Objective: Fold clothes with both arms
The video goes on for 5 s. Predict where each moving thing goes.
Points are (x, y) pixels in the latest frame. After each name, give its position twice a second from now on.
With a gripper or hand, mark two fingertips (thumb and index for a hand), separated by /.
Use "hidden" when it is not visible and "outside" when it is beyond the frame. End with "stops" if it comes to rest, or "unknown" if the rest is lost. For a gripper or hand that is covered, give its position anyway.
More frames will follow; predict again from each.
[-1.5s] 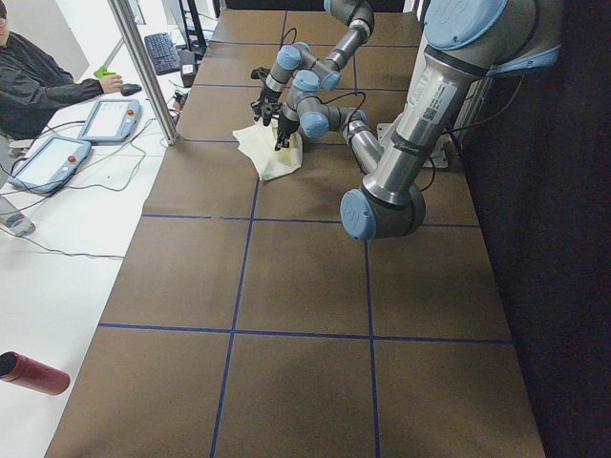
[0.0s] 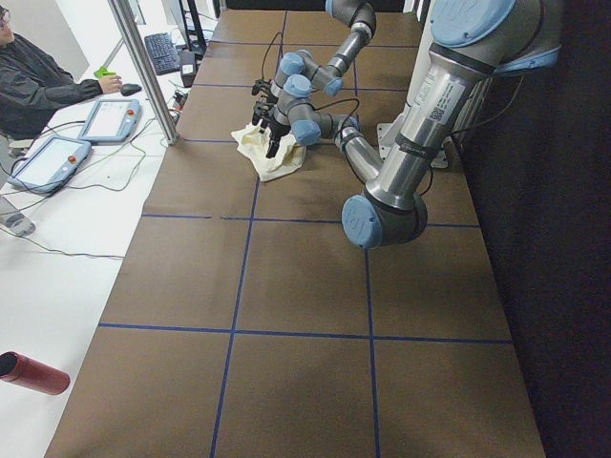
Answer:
human hand: (117, 76)/(123, 81) (119, 70)/(125, 75) (121, 64)/(128, 69) (123, 58)/(130, 63) (111, 65)/(118, 71) (99, 74)/(105, 79) (90, 79)/(96, 84) stops
robot's left gripper: (268, 157)/(271, 139) (268, 157)/(271, 139) (269, 157)/(272, 139) (269, 157)/(272, 138) (276, 153)/(280, 134) (295, 153)/(299, 132) (305, 153)/(307, 134) (307, 154)/(310, 135) (300, 154)/(303, 136) (293, 155)/(297, 136) (291, 153)/(294, 134)
robot's right gripper: (261, 133)/(268, 123) (267, 136)/(269, 124) (257, 133)/(260, 119) (235, 121)/(241, 107) (218, 100)/(226, 89) (222, 97)/(230, 86) stops

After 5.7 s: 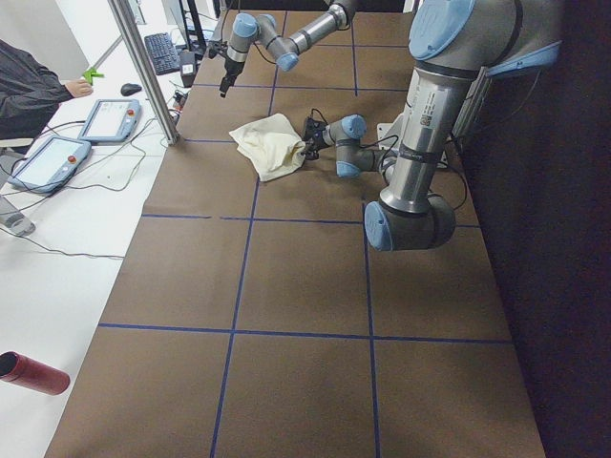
cream shirt: (269, 146) (269, 145) (264, 150) (258, 155) (256, 158) (256, 159) stops
robot's left gripper: (304, 153)/(307, 135) (305, 144)/(306, 141) (304, 148)/(304, 147) (280, 161)/(280, 160) (270, 177)/(270, 176) (267, 182)/(270, 178) (248, 177)/(263, 163) (246, 172)/(264, 159) (259, 168)/(278, 154) (265, 181)/(282, 167) (265, 188)/(282, 174)

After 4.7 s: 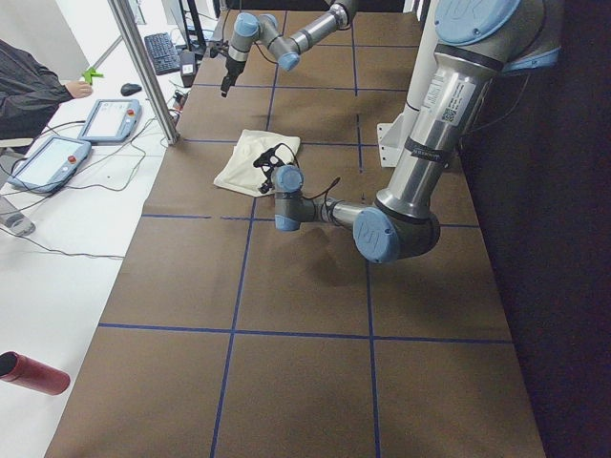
human hand: (86, 81)/(92, 87) (86, 81)/(92, 87) (86, 81)/(92, 87) (86, 81)/(92, 87) (86, 81)/(92, 87) (86, 81)/(92, 87) (85, 81)/(92, 86) (83, 77)/(89, 83) (80, 74)/(86, 80) (76, 73)/(82, 79) (65, 92)/(69, 95)
robot's left gripper: (265, 185)/(282, 171) (266, 190)/(282, 175) (263, 187)/(277, 169) (242, 188)/(254, 167) (217, 206)/(233, 186) (180, 253)/(205, 236) (172, 302)/(197, 277) (210, 345)/(227, 312) (221, 346)/(235, 312) (223, 344)/(235, 309) (222, 340)/(236, 305)
robot's right gripper: (224, 97)/(232, 86) (225, 97)/(233, 86) (227, 98)/(235, 87) (231, 88)/(237, 78) (243, 54)/(244, 43) (262, 19)/(258, 9) (283, 3)/outside (300, 7)/outside stops

